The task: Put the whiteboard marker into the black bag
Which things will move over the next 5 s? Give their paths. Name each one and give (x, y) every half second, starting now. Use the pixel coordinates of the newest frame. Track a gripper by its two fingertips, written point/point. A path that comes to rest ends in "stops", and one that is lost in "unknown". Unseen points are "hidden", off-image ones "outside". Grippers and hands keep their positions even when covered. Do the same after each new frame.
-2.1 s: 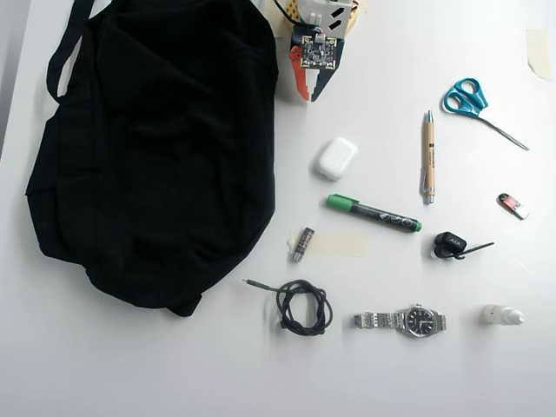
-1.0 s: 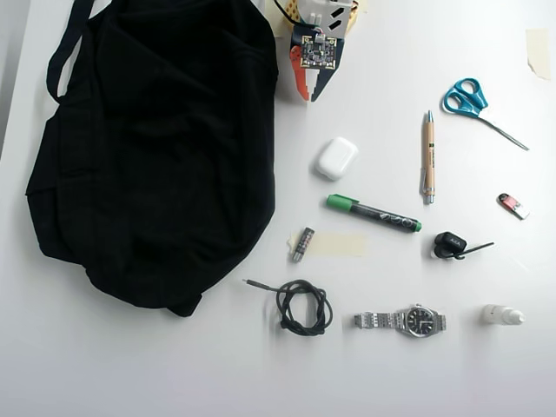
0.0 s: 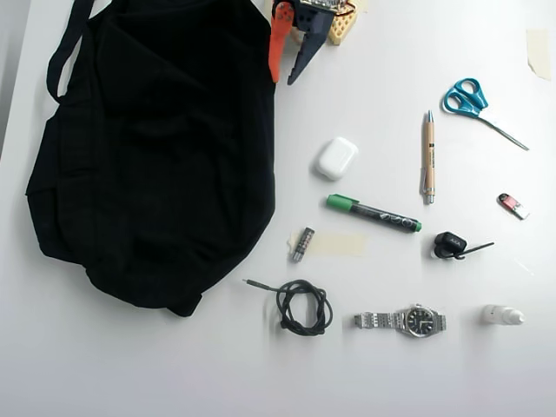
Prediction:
green and black whiteboard marker: (374, 213) (374, 213) (374, 213) (374, 213) (374, 213) (374, 213) (374, 213) (374, 213) (375, 211) (378, 207) (345, 183)
gripper: (278, 87)/(283, 88) (332, 137)/(336, 134) (386, 138)/(389, 134) (354, 184)/(356, 179) (362, 217)/(373, 192) (388, 208)/(402, 185) (394, 203)/(410, 181) (379, 203)/(396, 183) (370, 203)/(388, 184) (371, 204)/(375, 200) (351, 198)/(356, 194)

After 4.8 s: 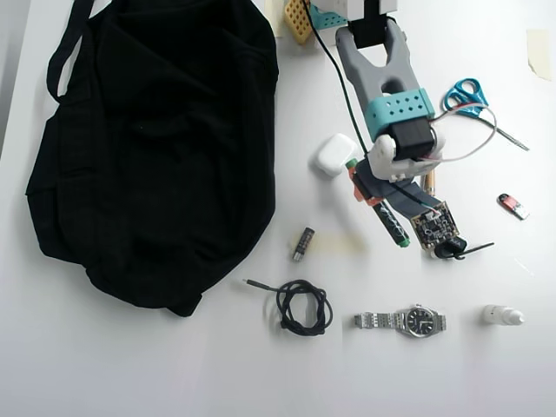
green and black whiteboard marker: (377, 203) (282, 141) (257, 90) (281, 100) (308, 126) (322, 140) stops
gripper: (367, 198)/(371, 194) (268, 160)/(275, 159) (252, 92)/(258, 92) (257, 94)/(275, 95) (257, 97)/(276, 98) (262, 110)/(281, 111) (313, 134)/(332, 132) (329, 124)/(348, 120) (327, 126)/(346, 122) (326, 134)/(344, 130) (325, 142)/(343, 138)

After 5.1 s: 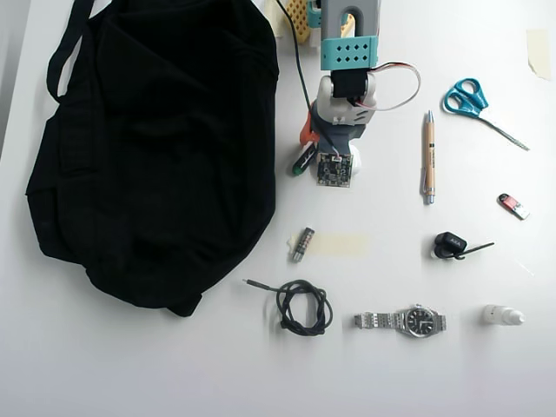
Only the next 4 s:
green and black whiteboard marker: (322, 140) hidden hidden (217, 94) (174, 141) stops
white earbuds case: (341, 162) (404, 185) stops
gripper: (325, 143)/(343, 139) (326, 145)/(331, 143) (315, 139)/(321, 137) (212, 111)/(219, 112) (250, 99)/(262, 100) (288, 92)/(295, 94) (289, 98)/(289, 98) stops

